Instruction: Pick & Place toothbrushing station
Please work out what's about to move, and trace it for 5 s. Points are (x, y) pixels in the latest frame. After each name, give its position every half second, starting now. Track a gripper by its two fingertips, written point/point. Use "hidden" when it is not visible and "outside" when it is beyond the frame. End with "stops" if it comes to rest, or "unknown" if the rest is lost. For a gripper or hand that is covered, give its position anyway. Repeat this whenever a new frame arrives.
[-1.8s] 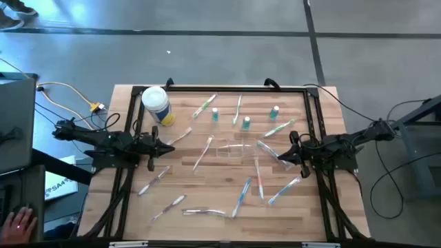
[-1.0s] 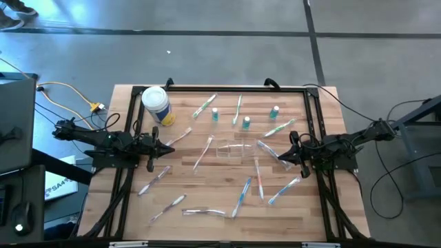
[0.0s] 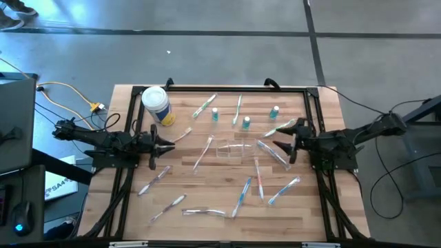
small teal bottle with white cap: (274, 112) (274, 112) (274, 112) (274, 112) (274, 112) (274, 112) hidden hidden (247, 126) (241, 136) (236, 144)
robot's right gripper: (272, 140)/(275, 129) (269, 119)/(278, 112) (269, 107)/(279, 103) (270, 110)/(280, 107) (270, 112)/(279, 108) (273, 110)/(276, 109) (276, 110)/(280, 108) (274, 109)/(277, 107) (256, 118)/(258, 114) (239, 140)/(240, 136) (235, 141)/(236, 137)

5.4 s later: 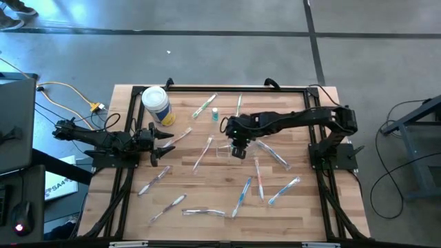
robot's right gripper: (233, 143)/(234, 139) (232, 144)/(233, 140) (232, 145)/(233, 141) (231, 147)/(232, 142) (232, 148)/(233, 141) (234, 150)/(236, 139) (249, 147)/(252, 136) (277, 140)/(283, 130) (269, 147)/(275, 138) (265, 151)/(271, 142) (266, 153)/(272, 146)

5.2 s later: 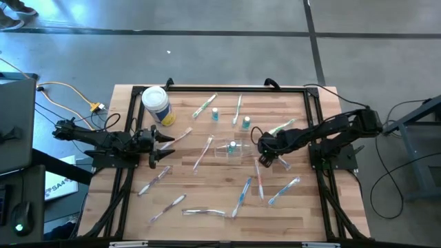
wrapped pale blue toothbrush: (274, 155) (273, 156) (277, 151) (263, 148) (236, 148) (226, 150) (225, 151) (225, 151) (225, 150) (224, 150) (220, 145)
robot's left gripper: (175, 140)/(176, 150) (175, 138)/(176, 149) (175, 138)/(176, 150) (173, 135)/(172, 148) (178, 139)/(177, 153) (207, 143)/(208, 158) (220, 142)/(221, 158) (224, 140)/(224, 155) (224, 141)/(224, 155) (224, 146)/(224, 150) (224, 147)/(224, 147)
robot's right gripper: (267, 153)/(270, 148) (268, 150)/(268, 150) (273, 146)/(274, 146) (256, 143)/(257, 142) (231, 152)/(231, 151) (223, 151)/(223, 150) (223, 152)/(223, 151) (223, 151)/(223, 150) (223, 150)/(222, 149) (223, 149)/(222, 148) (223, 148)/(223, 144)

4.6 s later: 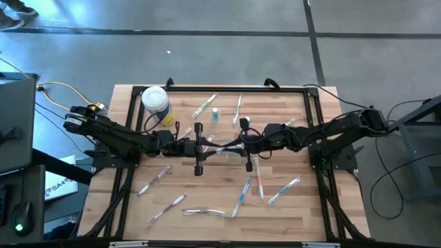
wrapped pale blue toothbrush: (223, 149) (219, 144) (215, 139) (216, 134) (220, 138) (221, 140) (220, 141) (225, 137) stops
robot's left gripper: (224, 147)/(224, 149) (224, 147)/(224, 147) (218, 139)/(218, 139) (219, 129)/(219, 129) (223, 133)/(223, 134) (222, 134)/(223, 136) (221, 135)/(222, 138) (220, 134)/(222, 141) (219, 131)/(221, 141) (206, 134)/(207, 144) (203, 136)/(204, 145)
robot's right gripper: (223, 150)/(223, 149) (224, 151)/(223, 144) (232, 147)/(237, 130) (232, 146)/(237, 129) (232, 147)/(236, 131) (232, 147)/(236, 131) (232, 147)/(236, 131) (232, 147)/(236, 131) (235, 143)/(240, 127) (267, 133)/(273, 118) (271, 143)/(277, 132)

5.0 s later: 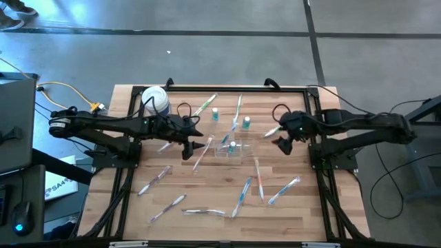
wrapped blue and white toothbrush: (284, 191) (284, 191) (284, 191) (284, 191) (284, 191) hidden hidden hidden hidden (260, 180) (244, 158)
robot's left gripper: (203, 136)/(204, 145) (202, 138)/(203, 148) (203, 138)/(204, 147) (204, 137)/(205, 146) (204, 138)/(205, 148) (204, 139)/(205, 148) (204, 139)/(205, 149) (205, 140)/(205, 150) (208, 153)/(203, 163) stops
robot's right gripper: (271, 143)/(277, 132) (267, 166)/(270, 153) (277, 185)/(277, 174) (279, 191)/(278, 180) (275, 196)/(275, 185) (278, 198)/(276, 188) (278, 196)/(277, 190) (277, 191)/(277, 190) (273, 183)/(273, 183) (258, 174)/(258, 174) (242, 154)/(242, 154)

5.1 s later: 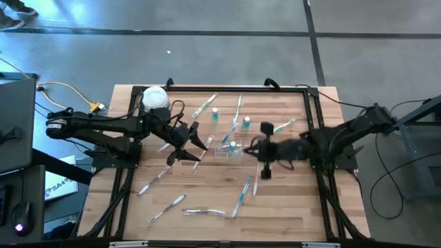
wrapped blue and white toothbrush: (241, 154) (245, 141) (239, 139) (241, 135) (248, 132) (248, 133) (247, 135) (245, 136) stops
robot's left gripper: (207, 150)/(200, 160) (202, 146)/(197, 157) stops
robot's right gripper: (243, 150)/(243, 149) (248, 138)/(248, 138) (242, 136)/(242, 136) (246, 127)/(246, 127) (250, 126)/(250, 126) (250, 128)/(250, 128) (245, 129)/(245, 129) (244, 131)/(244, 131) (244, 133)/(244, 133) (244, 136)/(245, 130) (247, 137)/(249, 129)

